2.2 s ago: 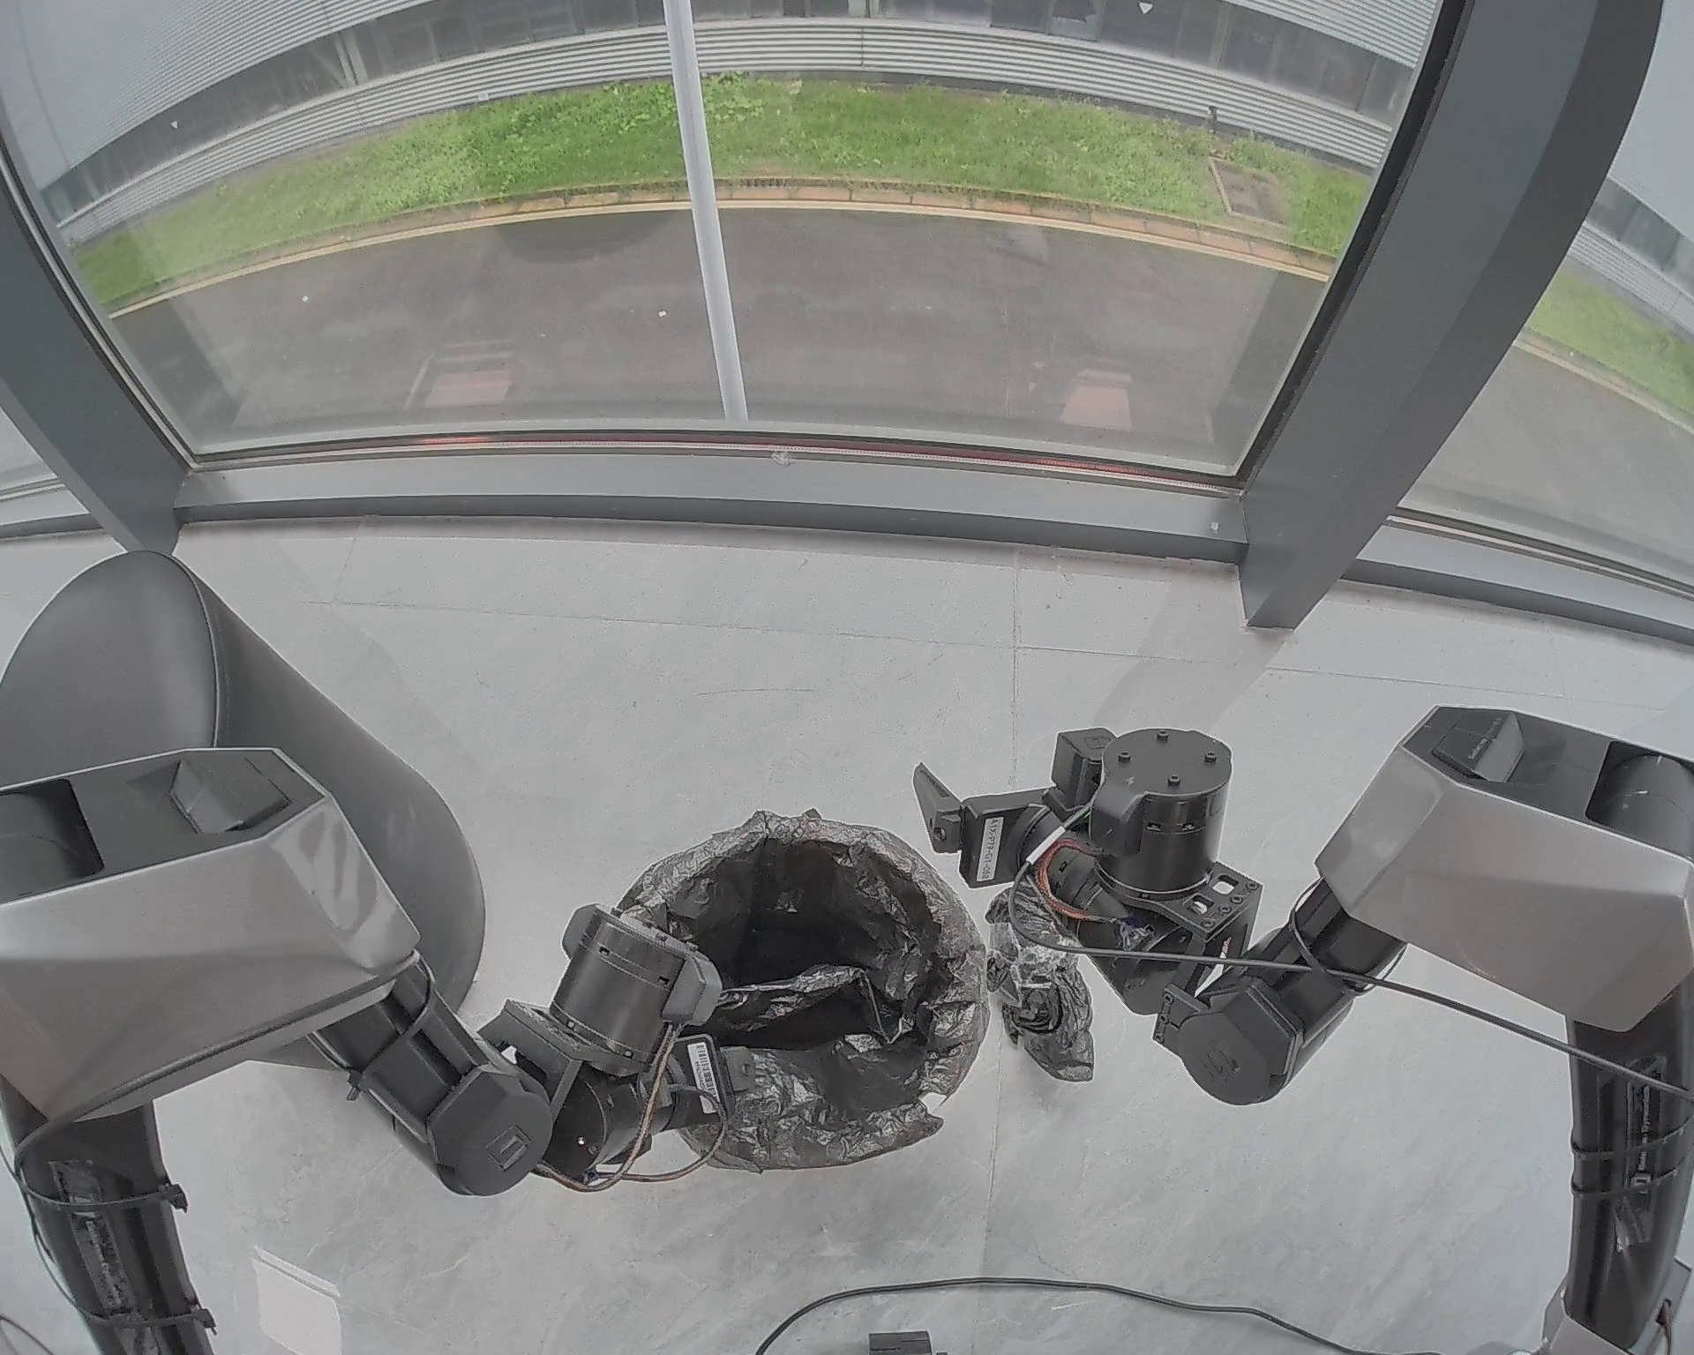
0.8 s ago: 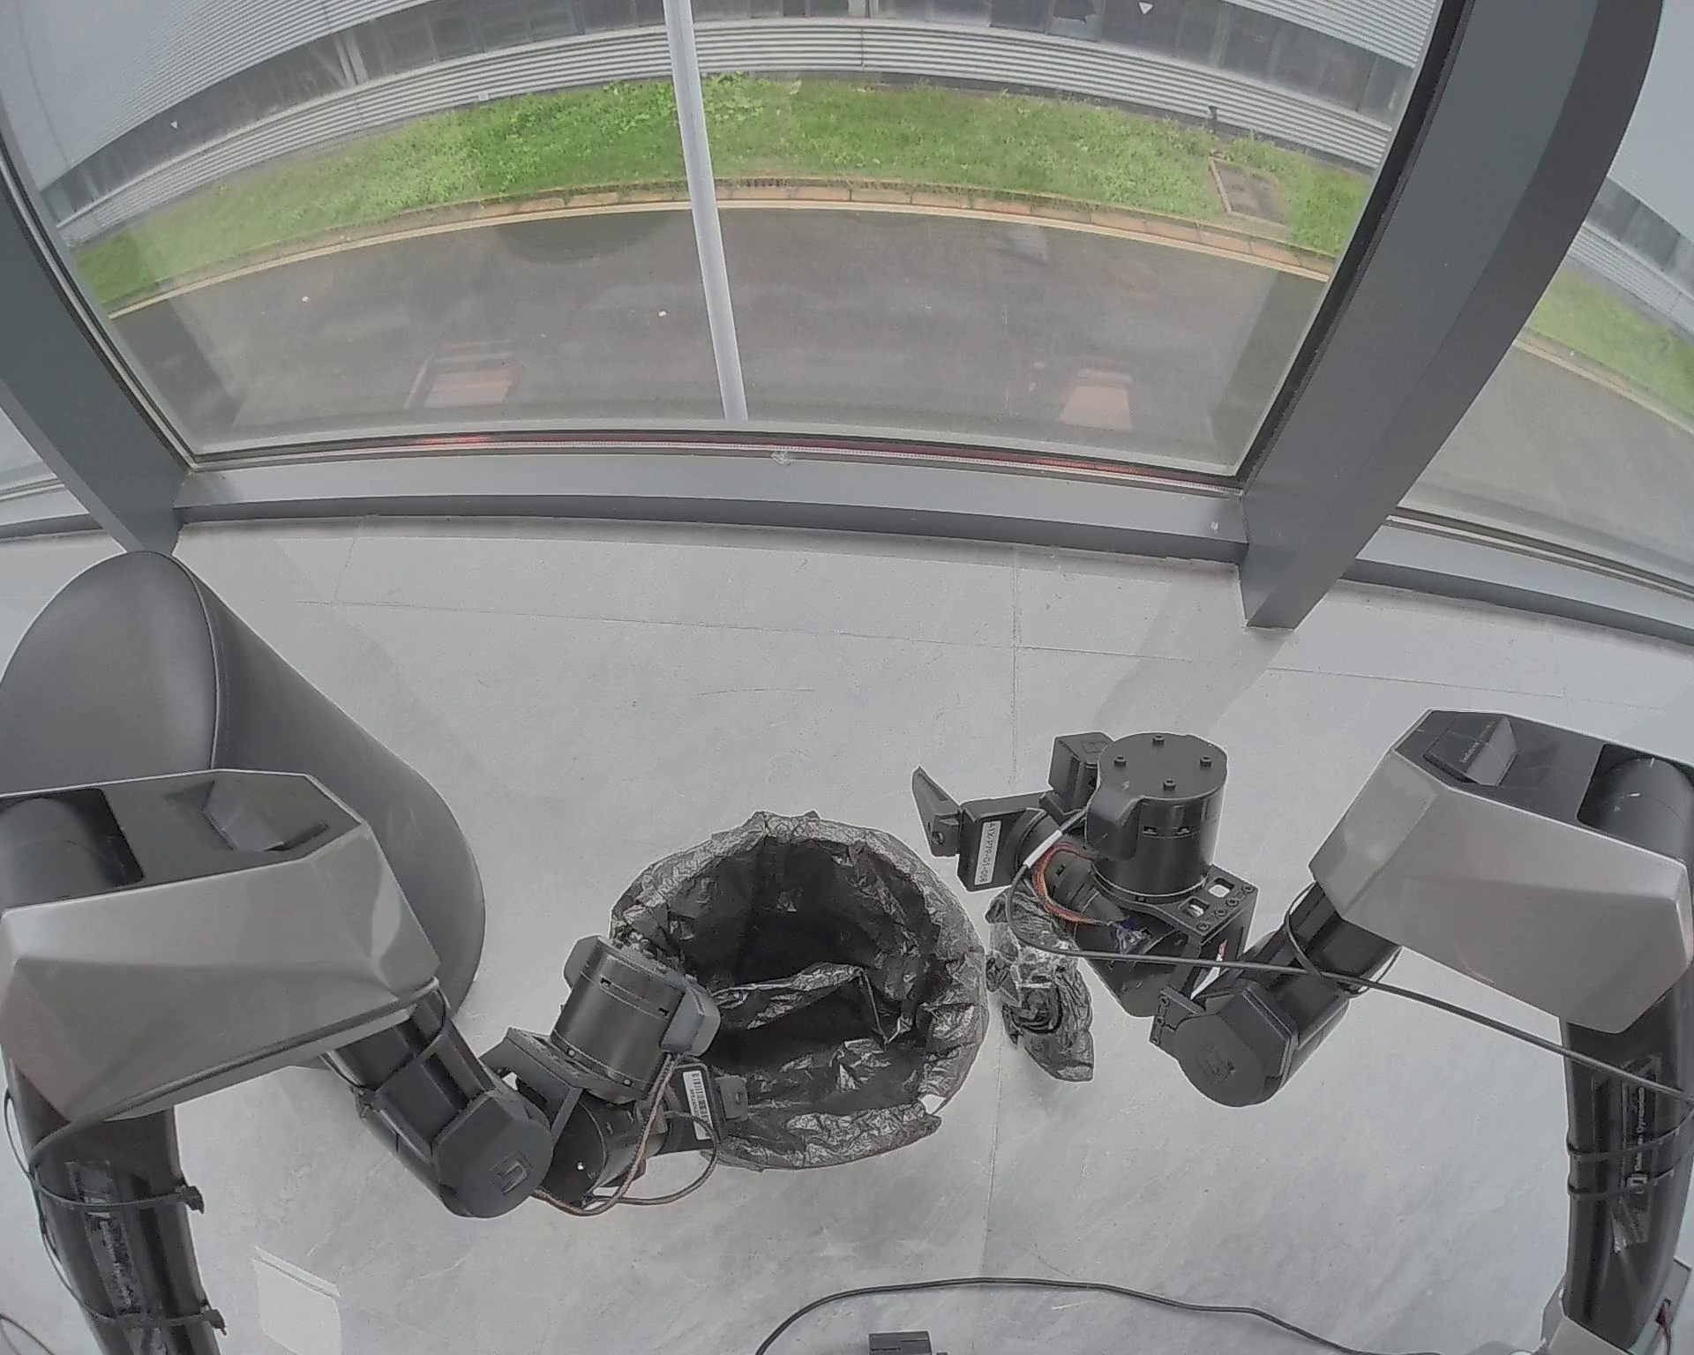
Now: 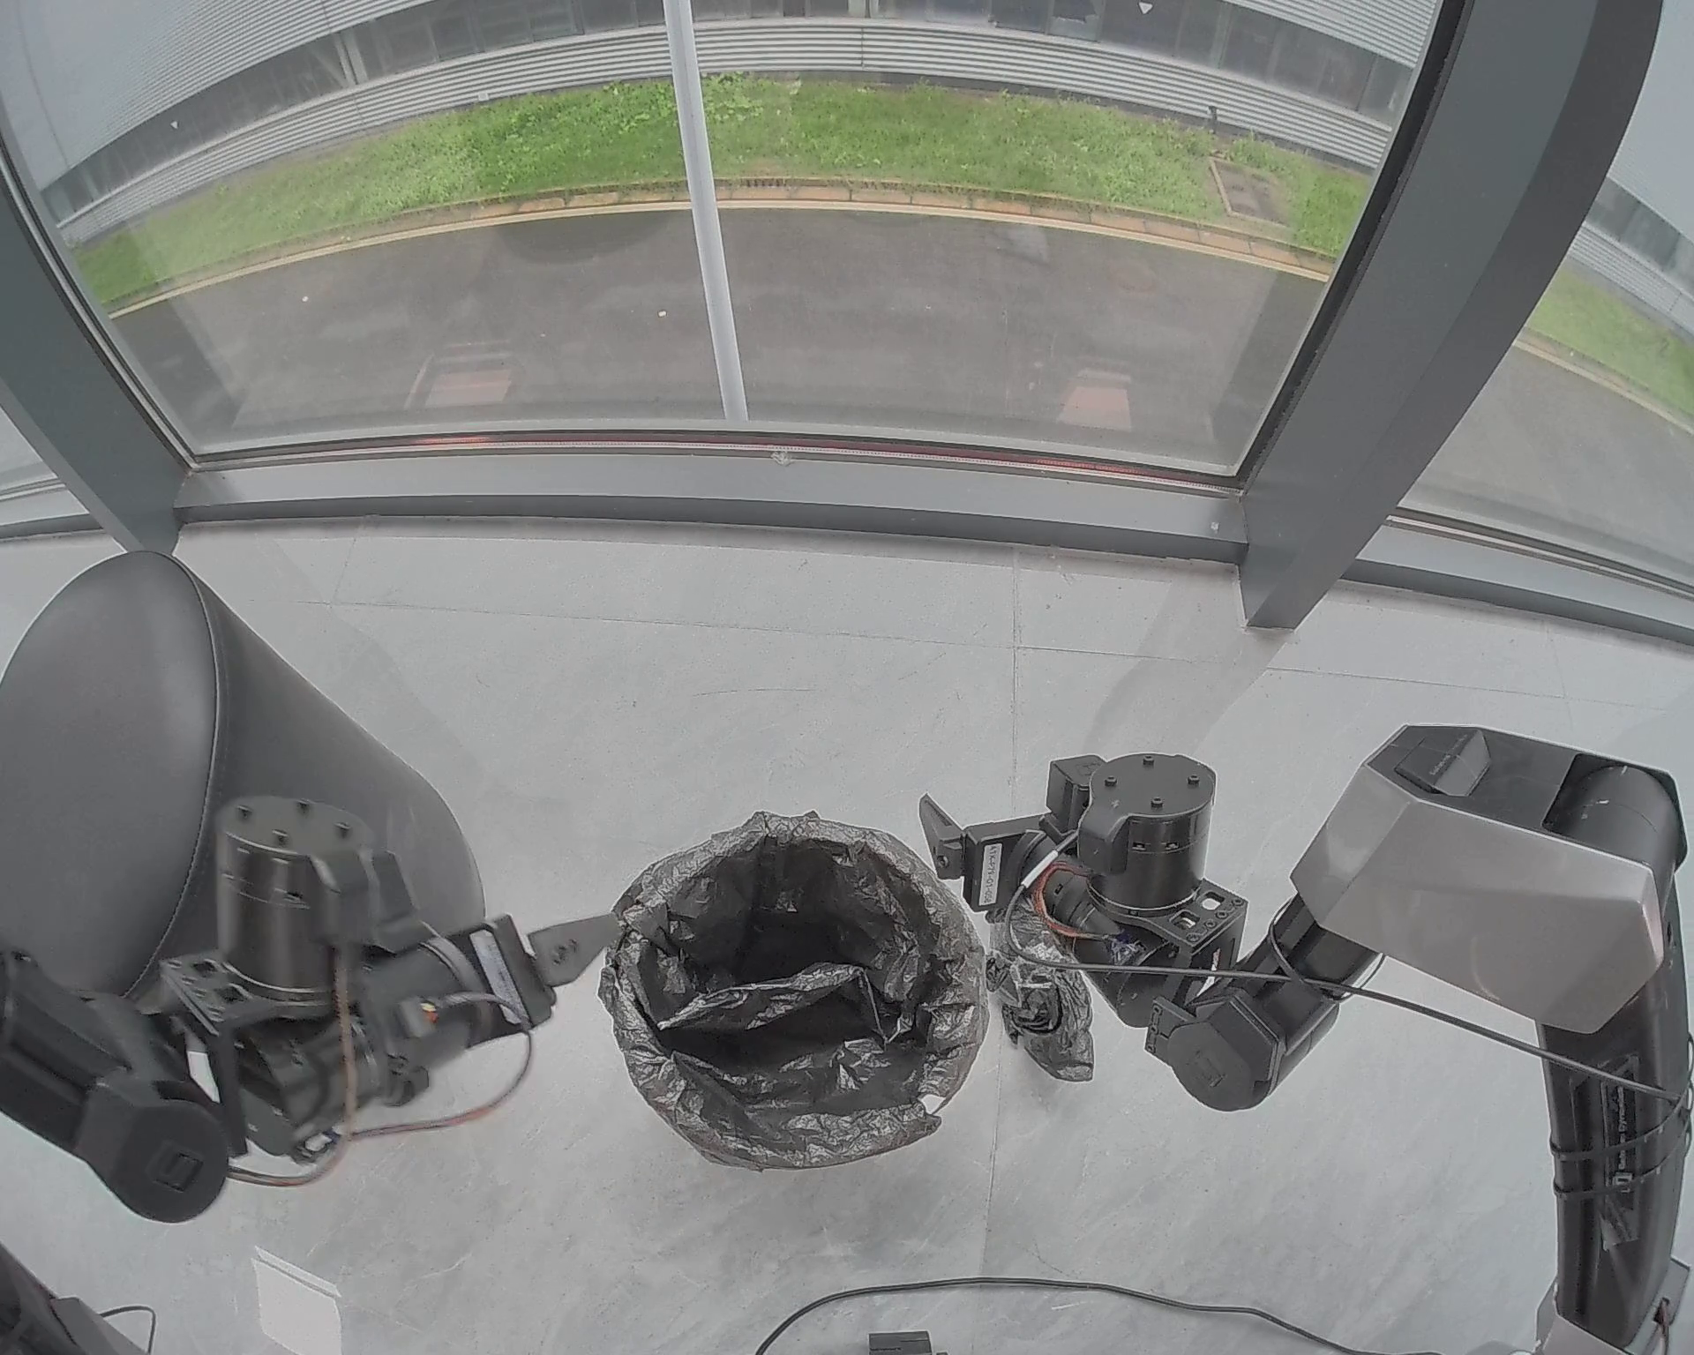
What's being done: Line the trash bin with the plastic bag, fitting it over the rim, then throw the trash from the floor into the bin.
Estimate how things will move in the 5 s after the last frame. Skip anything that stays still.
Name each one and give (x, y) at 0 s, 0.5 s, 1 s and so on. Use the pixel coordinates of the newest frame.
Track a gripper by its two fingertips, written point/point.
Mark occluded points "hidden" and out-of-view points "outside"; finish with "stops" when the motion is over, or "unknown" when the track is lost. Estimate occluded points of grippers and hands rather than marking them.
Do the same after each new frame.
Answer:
robot's left gripper: (487, 975)/(614, 934) (289, 869)/(378, 826) (256, 855)/(329, 813) (256, 862)/(328, 820) (267, 873)/(338, 828) (272, 880)/(345, 834) (275, 884)/(347, 837) (278, 889)/(350, 842) stops
robot's right gripper: (931, 804)/(1062, 783) (1017, 884)/(1135, 833) (1016, 864)/(1118, 797) (969, 889)/(1070, 834) (938, 913)/(1040, 867) (964, 917)/(1064, 874) (969, 923)/(1069, 882) (992, 986)/(1090, 945) (995, 997)/(1095, 966) (987, 988)/(1087, 958) (1032, 977)/(1050, 971)

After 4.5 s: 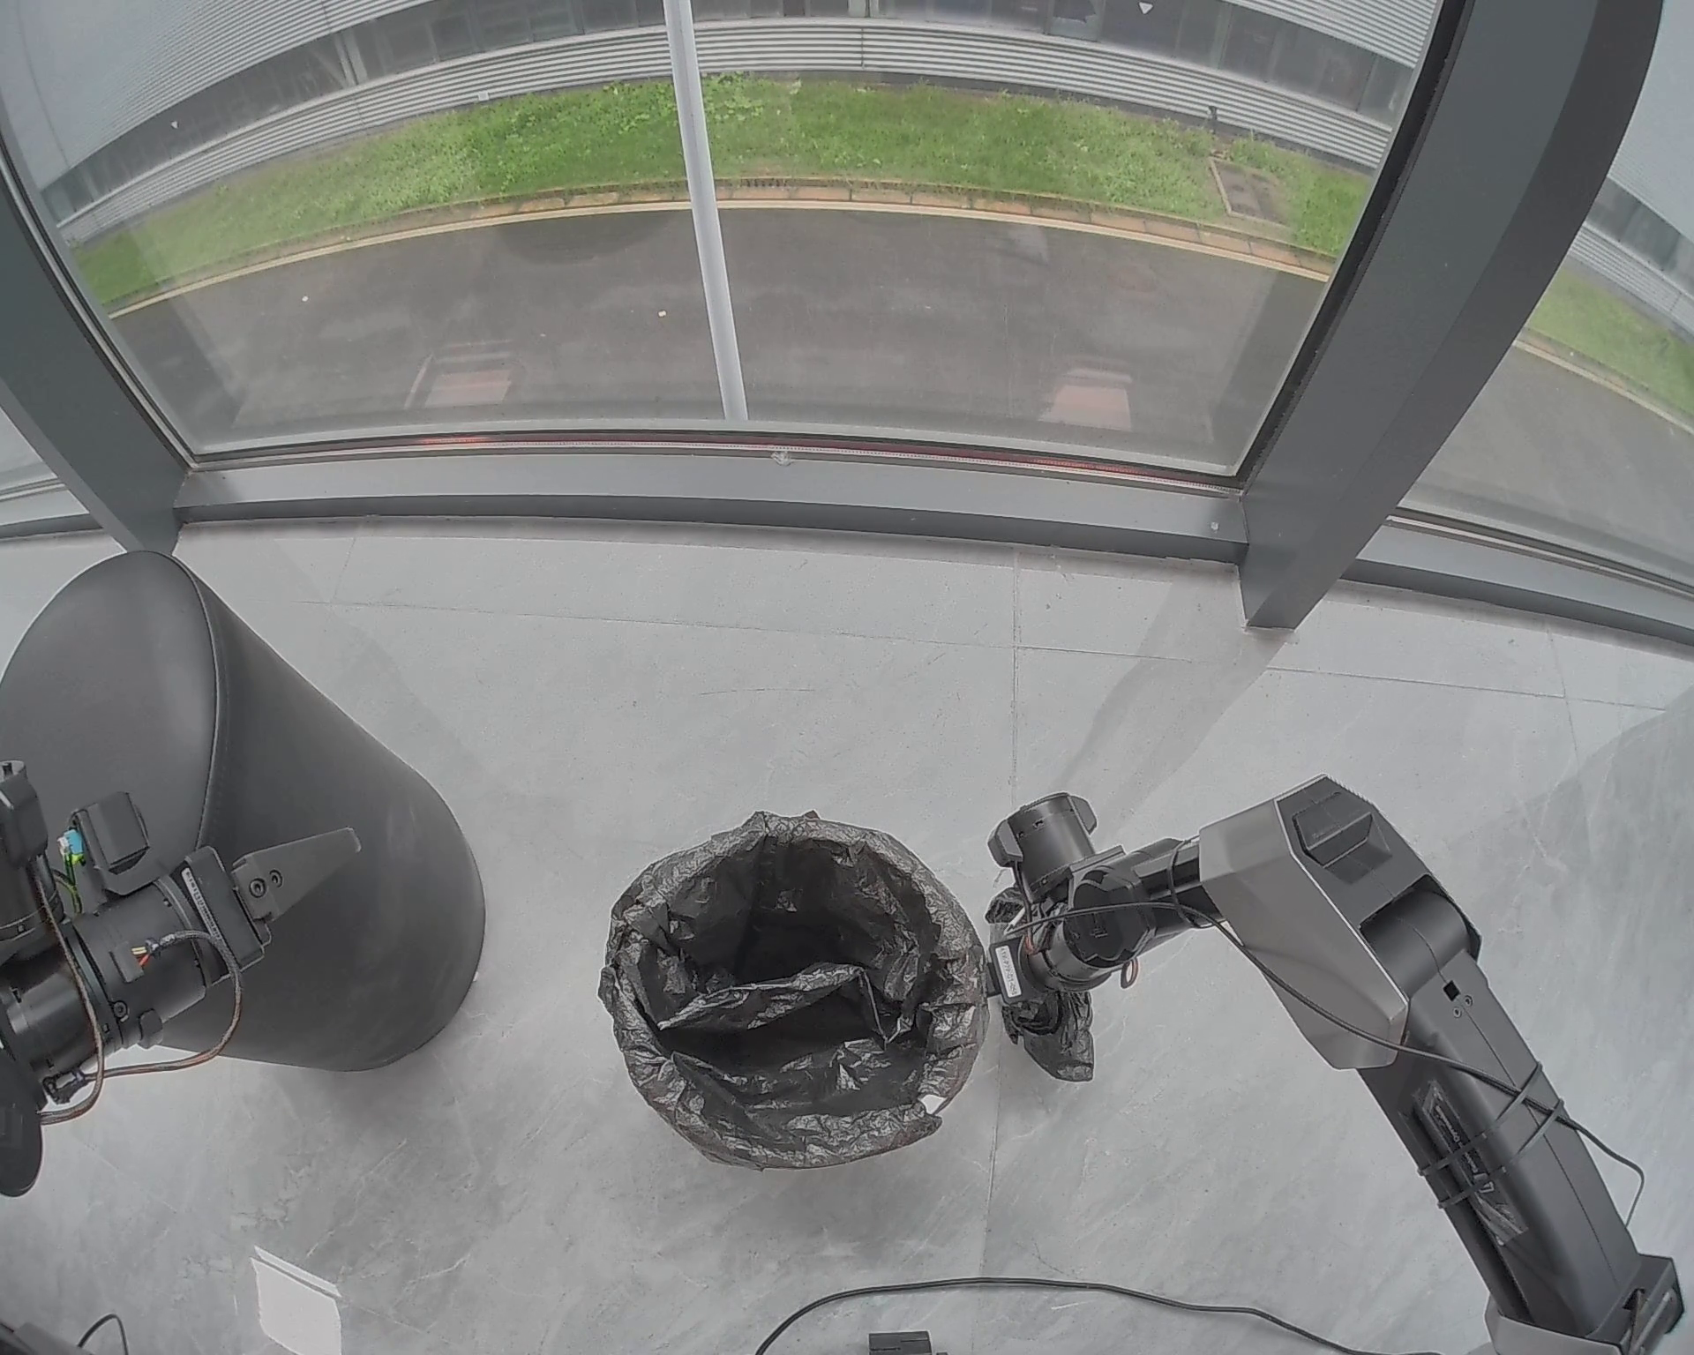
crumpled black and clear plastic trash: (1040, 979) (1050, 960) (1060, 941) (1118, 933) (1190, 928) (1192, 883) (932, 708) (759, 708) (694, 894) (711, 903) (734, 899)
robot's right gripper: (987, 988)/(1087, 958) (1032, 977)/(1050, 971) (1037, 955)/(1045, 952) (1072, 947)/(1081, 944) (1168, 951)/(1178, 945) (1172, 918)/(1184, 910) (918, 743)/(932, 738) (712, 749)/(727, 743) (668, 940)/(680, 934) (690, 940)/(701, 934) (678, 954)/(750, 916)

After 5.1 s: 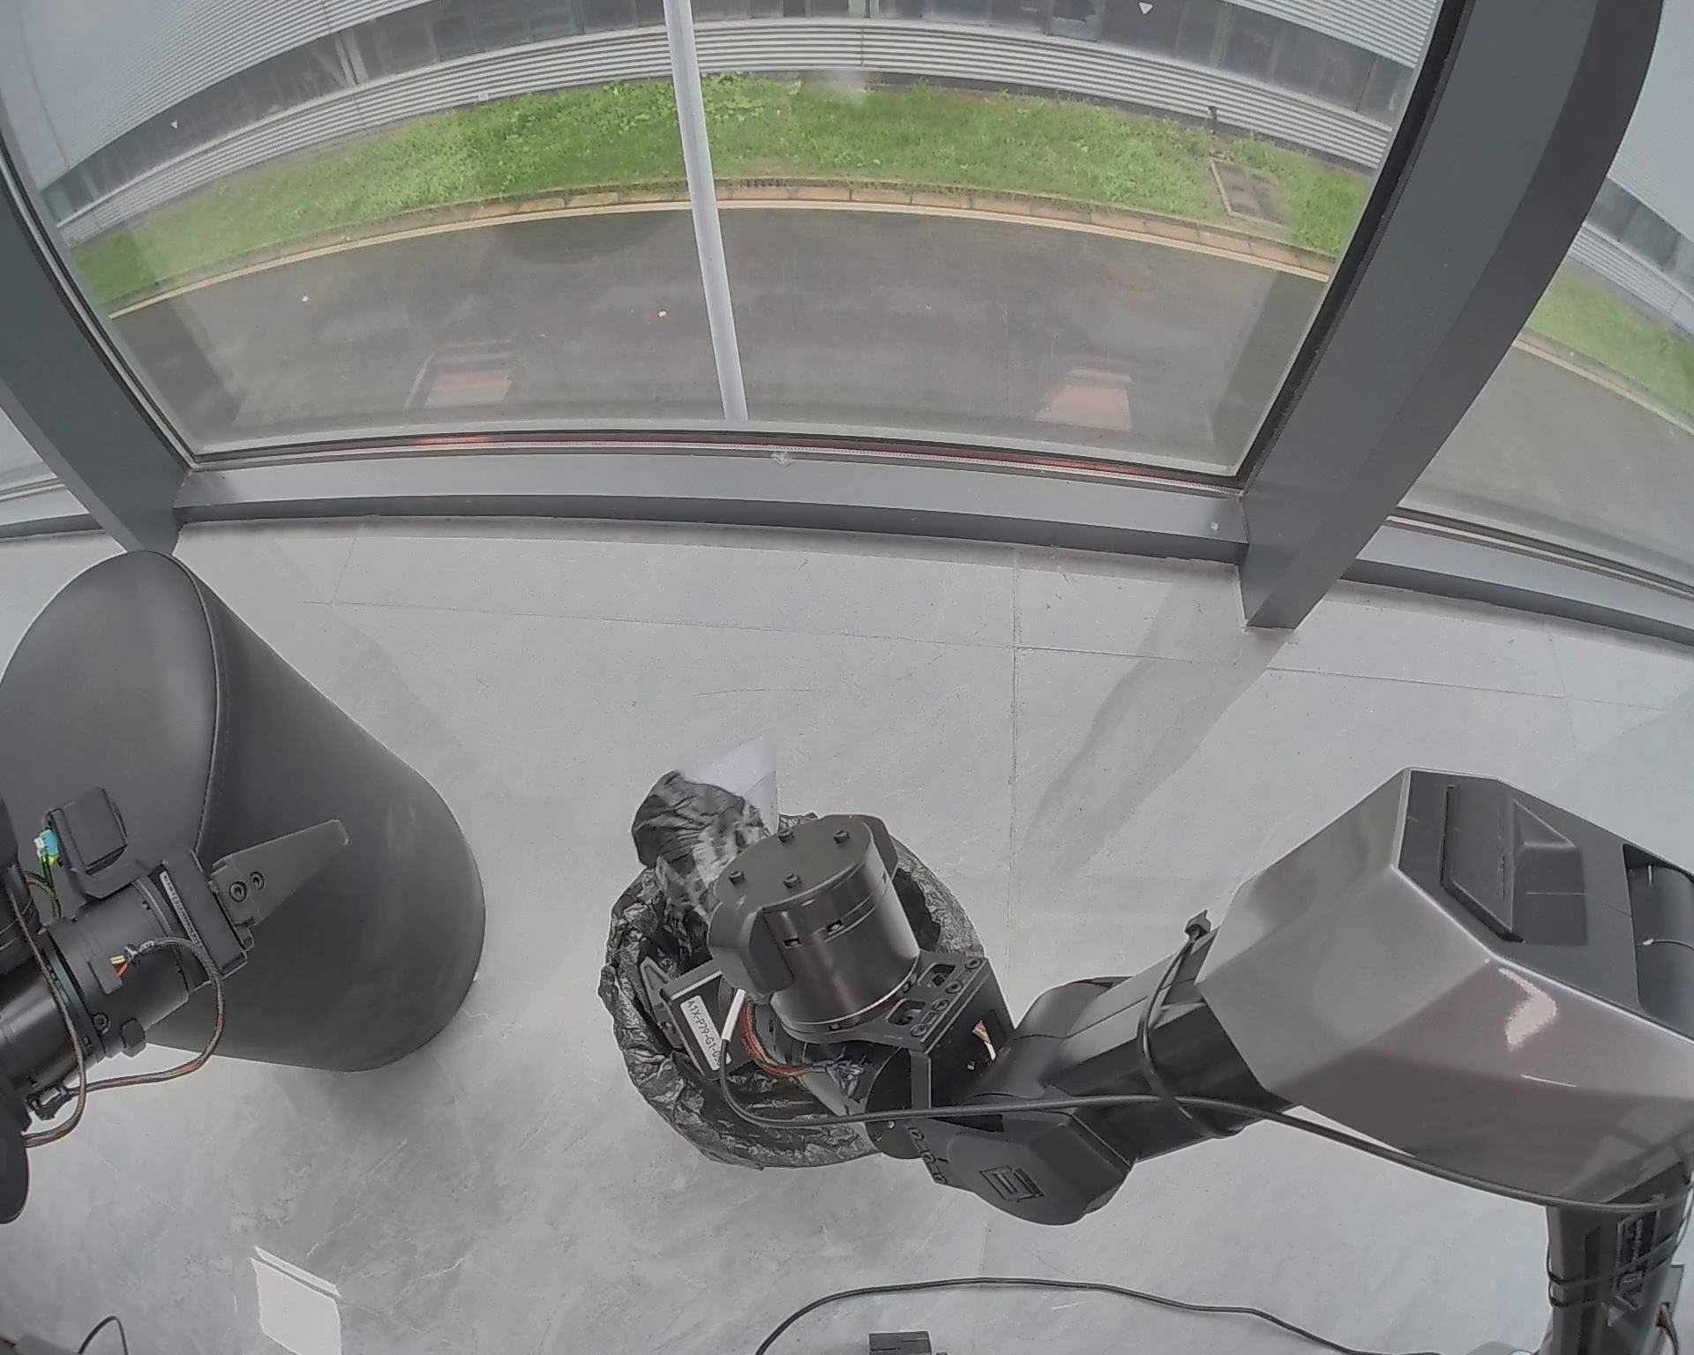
crumpled black and clear plastic trash: (738, 897) (765, 958) (765, 963) (765, 963) (764, 963) (762, 963) (778, 969) stops
robot's left gripper: (270, 883)/(343, 841) (272, 885)/(344, 843) (274, 887)/(346, 846) (279, 894)/(352, 854) (284, 901)/(358, 860) (286, 903)/(361, 862) (287, 906)/(362, 865) stops
robot's right gripper: (656, 965)/(777, 902) (648, 973)/(791, 900) (626, 941)/(773, 871) (597, 909)/(742, 855) (587, 923)/(722, 871) (611, 944)/(737, 896) (631, 964)/(753, 916) (637, 955)/(766, 905) (646, 1027)/(783, 970) (649, 1037)/(778, 985) (696, 1006)/(817, 963)

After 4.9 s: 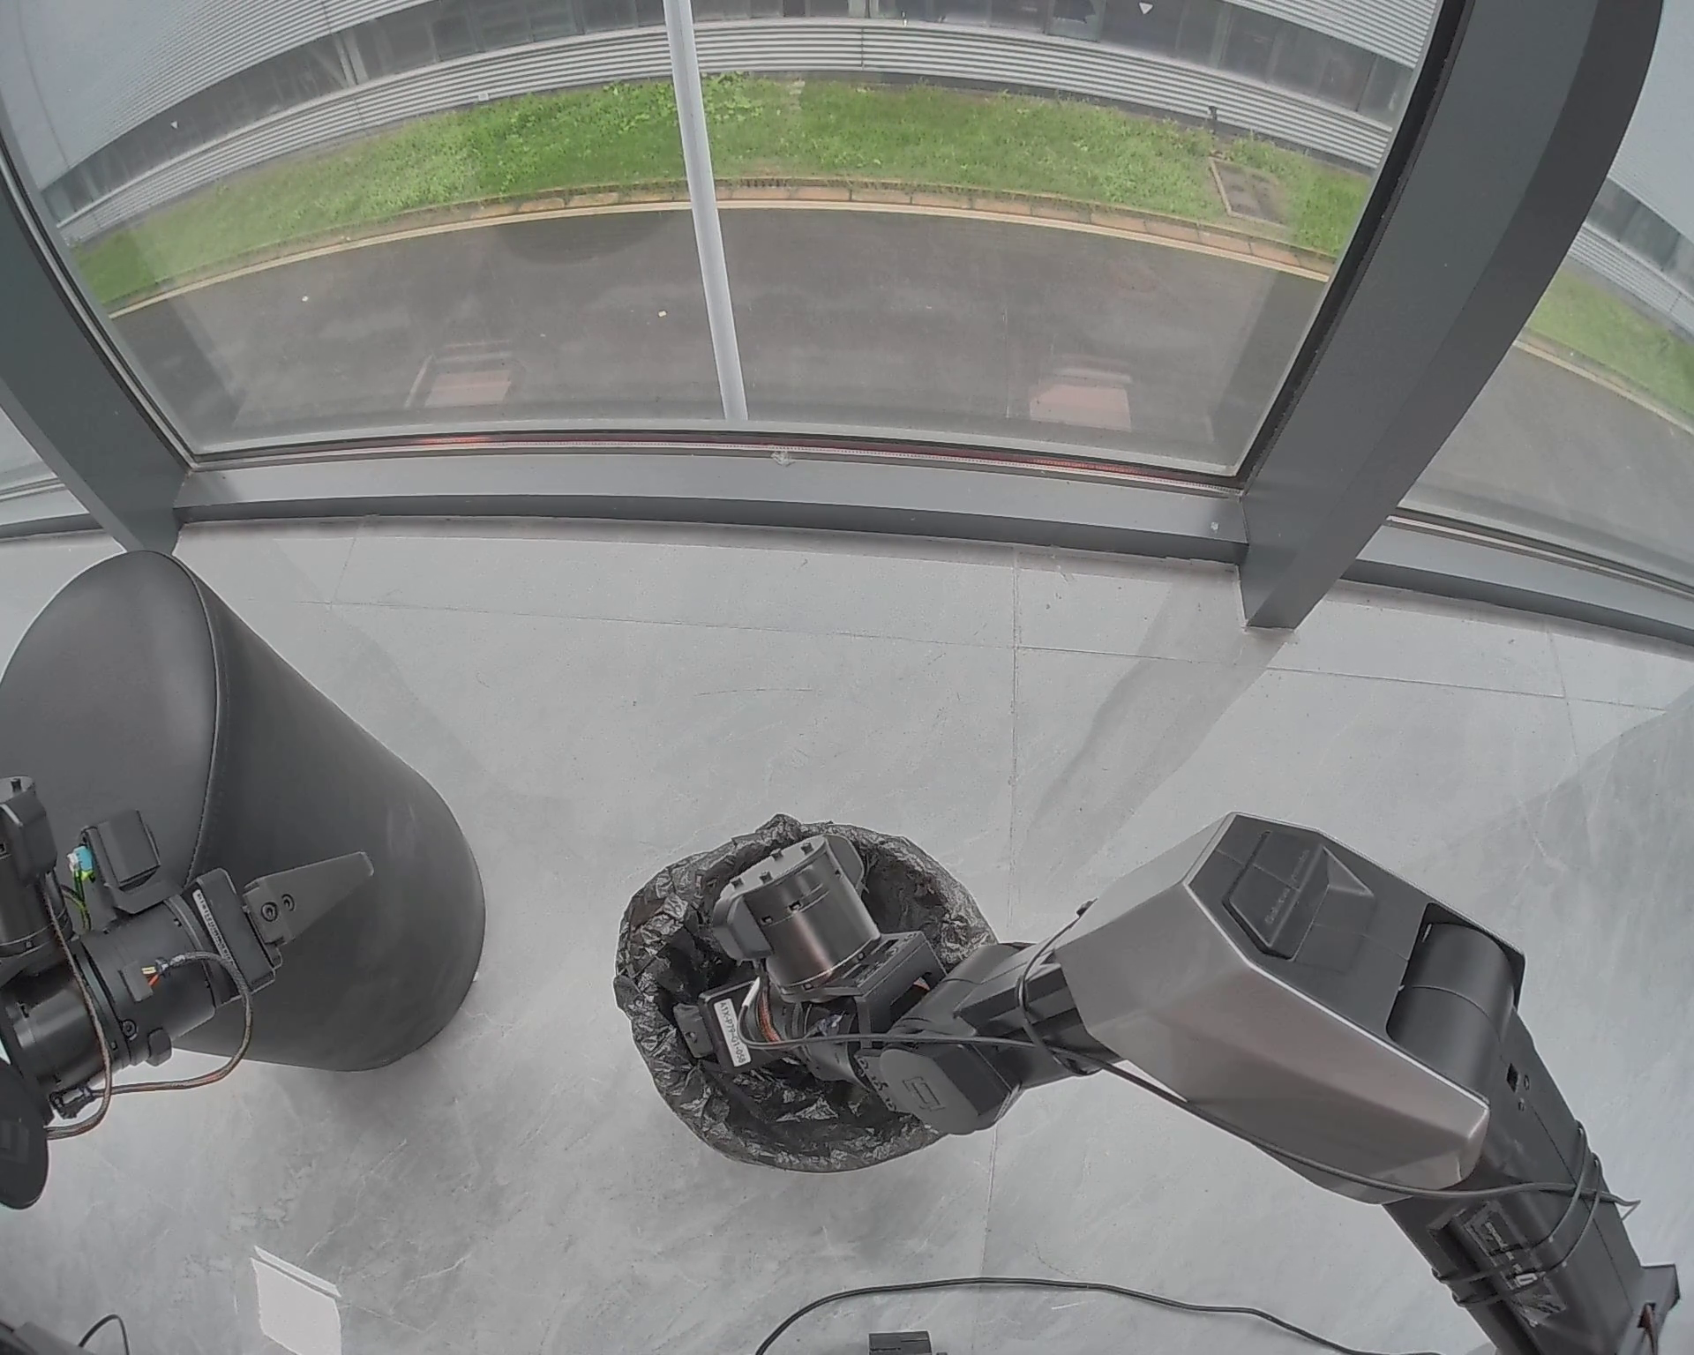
robot's left gripper: (293, 914)/(368, 873) (297, 919)/(372, 877) (299, 921)/(374, 879) (299, 921)/(374, 880) (299, 922)/(374, 880) (295, 919)/(370, 878) (243, 877)/(324, 844) (137, 1005)/(220, 1004) (91, 1128)/(167, 1162) (84, 1182)/(178, 1225) (83, 1174)/(192, 1221)
robot's right gripper: (688, 1010)/(811, 966) (711, 1000)/(828, 961) (707, 995)/(821, 959) (708, 1002)/(821, 966) (697, 976)/(818, 946) (762, 1002)/(897, 960) (968, 913)/(1124, 869) (1333, 815)/(1479, 779) (1691, 850)/outside outside outside

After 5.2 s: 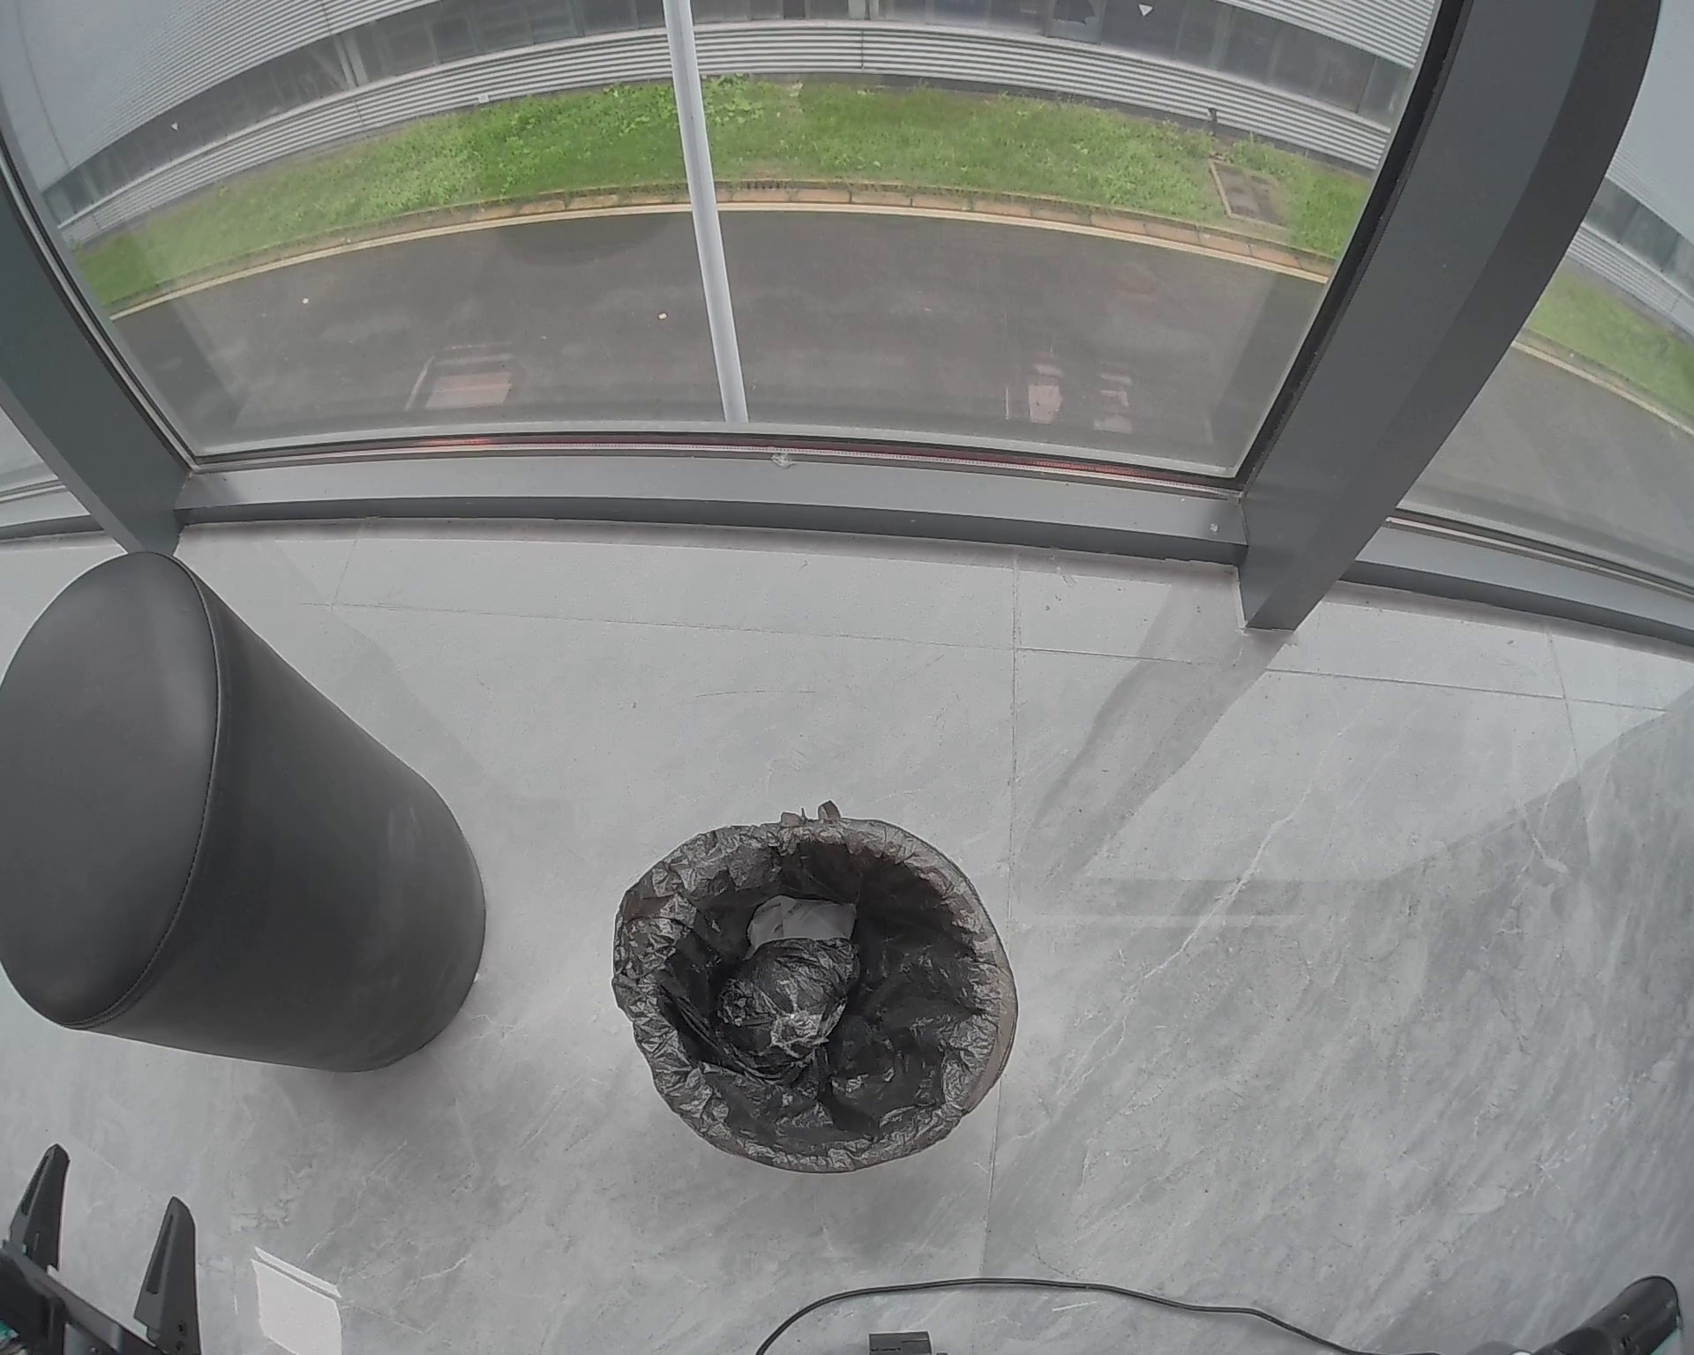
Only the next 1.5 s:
robot's right gripper: outside (1648, 1084)/outside (1621, 1112)/outside (1598, 1137)/(1689, 1068)

